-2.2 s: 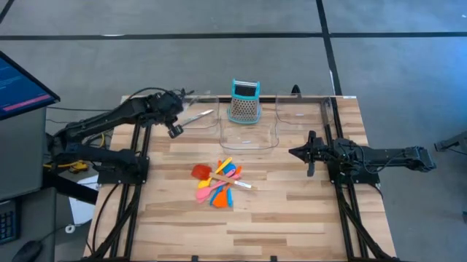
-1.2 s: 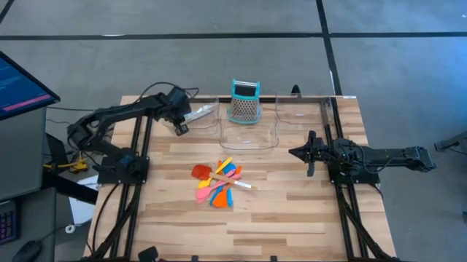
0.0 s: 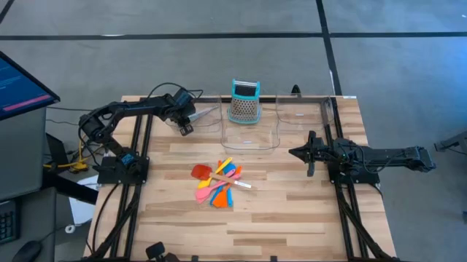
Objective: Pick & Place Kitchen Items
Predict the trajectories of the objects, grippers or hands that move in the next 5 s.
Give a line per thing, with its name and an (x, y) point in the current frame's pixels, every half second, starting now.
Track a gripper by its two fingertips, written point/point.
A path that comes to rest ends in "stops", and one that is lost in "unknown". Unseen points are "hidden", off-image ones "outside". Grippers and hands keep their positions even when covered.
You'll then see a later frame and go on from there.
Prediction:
robot's left gripper: (186, 118)/(188, 121) (186, 104)/(187, 105) (197, 130)/(197, 130) (204, 157)/(204, 158) (201, 153)/(201, 153) (197, 151)/(197, 151) (197, 158)/(197, 158) stops
robot's right gripper: (289, 151)/(289, 151) (289, 150)/(289, 150) (289, 150)/(289, 150) (289, 150)/(289, 150) (289, 150)/(289, 150) (290, 146)/(290, 146) (285, 153)/(285, 153) (272, 165)/(272, 165) (258, 173)/(258, 173) (251, 184)/(251, 184) (241, 189)/(241, 189)

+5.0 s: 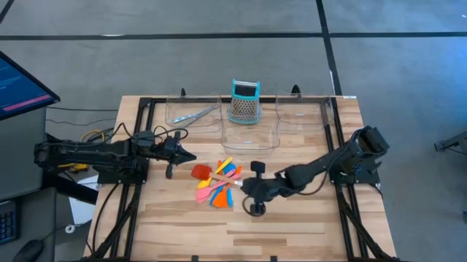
robot's right gripper: (241, 189)/(241, 189) (242, 192)/(242, 192) (240, 191)/(241, 184) (238, 188)/(240, 177) (237, 190)/(239, 179) (239, 189)/(240, 177) (240, 186)/(242, 175) (241, 191)/(242, 180) stops

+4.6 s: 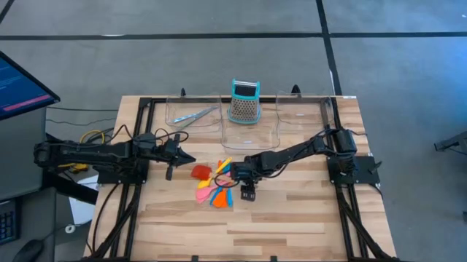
red spatula with wooden handle: (221, 178) (221, 178) (220, 179) (223, 175) (242, 157) (258, 142) (260, 140) (259, 139) (257, 139) stops
robot's right gripper: (242, 190)/(243, 180) (241, 188)/(241, 182) (241, 186)/(241, 184) (242, 182)/(242, 180) (268, 167)/(269, 165) (285, 153)/(286, 150) (281, 146)/(282, 144) (278, 144)/(279, 142) (274, 144)/(275, 141) (275, 143)/(278, 135) (282, 147)/(283, 146)

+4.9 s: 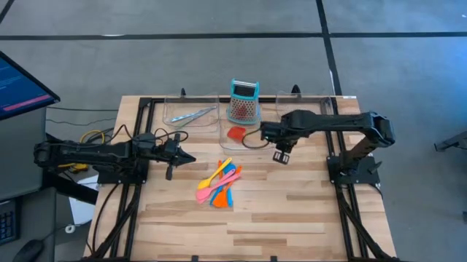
robot's left gripper: (196, 160)/(196, 160) (196, 160)/(196, 160) (196, 160)/(196, 160) (196, 160)/(196, 160) (196, 160)/(196, 160) (196, 159)/(196, 159) (196, 158)/(196, 159) (196, 158)/(196, 158) (195, 169)/(195, 169) stops
robot's right gripper: (282, 145)/(283, 142) (276, 163)/(276, 163) (257, 179)/(257, 178) (247, 184)/(247, 184) (239, 184)/(240, 184) (235, 176)/(235, 176) (235, 177)/(235, 177) (233, 186)/(233, 186) (232, 187)/(232, 187) (230, 186)/(230, 186) (223, 190)/(221, 186)

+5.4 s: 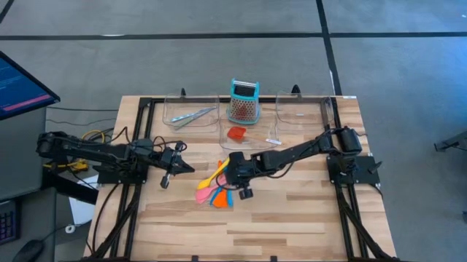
robot's right gripper: (231, 183)/(230, 177) (238, 182)/(237, 175) (230, 183)/(229, 175) (226, 184)/(224, 176) (229, 182)/(228, 176) (230, 181)/(228, 176) (230, 180)/(229, 177) (230, 179)/(229, 177) (232, 177)/(232, 176) (230, 176)/(230, 175) (231, 173)/(231, 173)

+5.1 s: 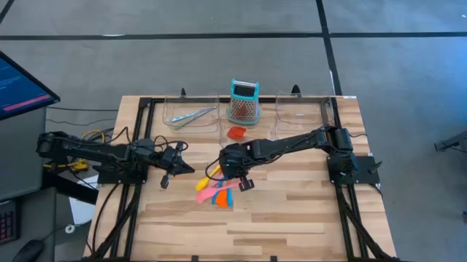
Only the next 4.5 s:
pink silicone spatula: (219, 188) (219, 188) (219, 188) (219, 188) (219, 188) (219, 188) (222, 184) (224, 176) (223, 172) (223, 172)
robot's right gripper: (232, 172)/(232, 172) (229, 179)/(229, 179) (232, 182)/(232, 182) (234, 189)/(233, 181) (235, 191)/(234, 182) (233, 189)/(232, 184) (237, 185)/(236, 183) (238, 177)/(238, 175) (238, 174)/(238, 172) (243, 170)/(243, 168)

